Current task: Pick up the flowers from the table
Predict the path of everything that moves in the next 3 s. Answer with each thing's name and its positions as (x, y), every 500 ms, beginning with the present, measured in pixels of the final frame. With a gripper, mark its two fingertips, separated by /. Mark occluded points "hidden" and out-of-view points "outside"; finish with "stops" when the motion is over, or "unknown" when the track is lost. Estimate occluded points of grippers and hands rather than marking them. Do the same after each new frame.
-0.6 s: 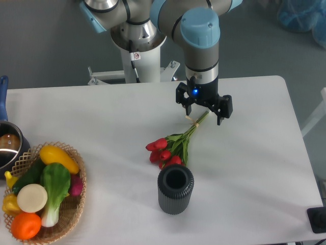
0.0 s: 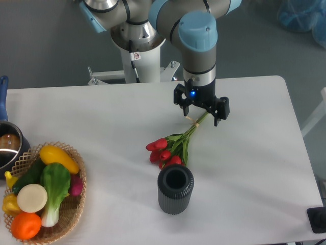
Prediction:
bunch of red tulips: (179, 139) (179, 139) (180, 140) (180, 140) (186, 137) (192, 135) (196, 133)
gripper: (216, 123)/(188, 114) (206, 136)/(181, 127) (195, 146)/(173, 133) (190, 148)/(177, 139) (184, 144)/(184, 144) (200, 132)/(200, 132) (202, 123)/(200, 122)

